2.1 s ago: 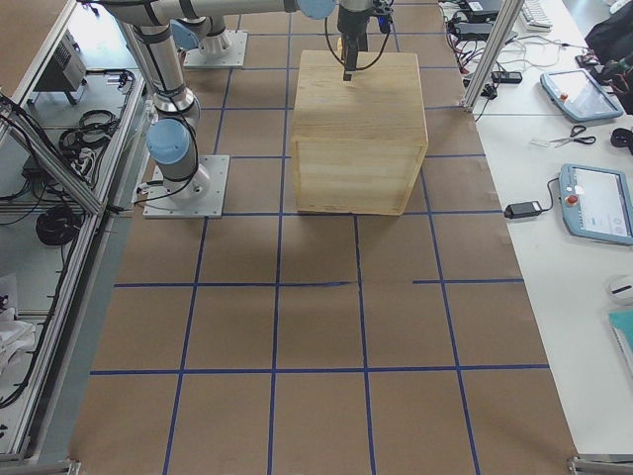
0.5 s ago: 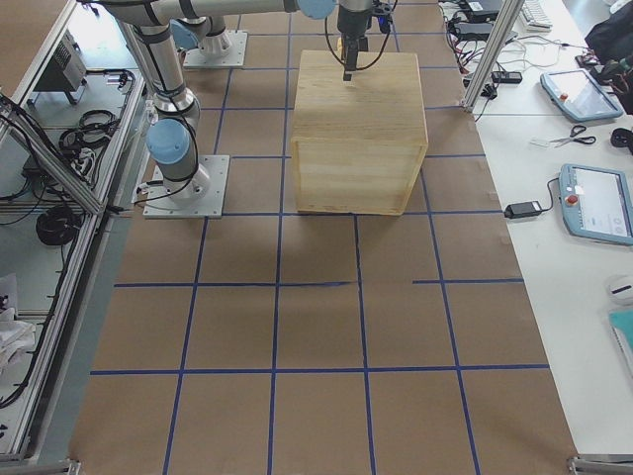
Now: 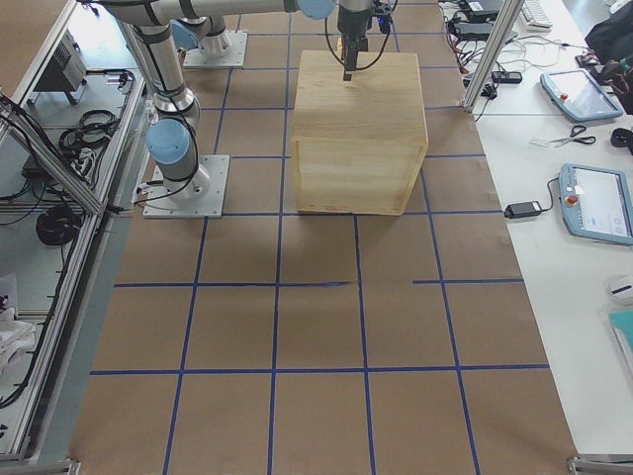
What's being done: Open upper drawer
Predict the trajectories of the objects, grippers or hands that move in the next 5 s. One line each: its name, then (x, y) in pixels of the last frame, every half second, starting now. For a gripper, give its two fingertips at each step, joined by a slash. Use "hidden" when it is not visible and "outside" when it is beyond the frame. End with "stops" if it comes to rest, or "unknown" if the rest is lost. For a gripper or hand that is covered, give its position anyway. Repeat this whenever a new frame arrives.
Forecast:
wooden upper drawer: hidden hidden (358, 95) (358, 93) (358, 89) (358, 85) (358, 81) (358, 78) (358, 76) stops
right gripper: (362, 63)/(362, 56) (364, 61)/(364, 54) (367, 59)/(367, 52) (368, 56)/(368, 50) (369, 53)/(369, 46) (370, 50)/(370, 43) (371, 47)/(371, 40) (371, 45)/(371, 38) (371, 43)/(371, 36) stops

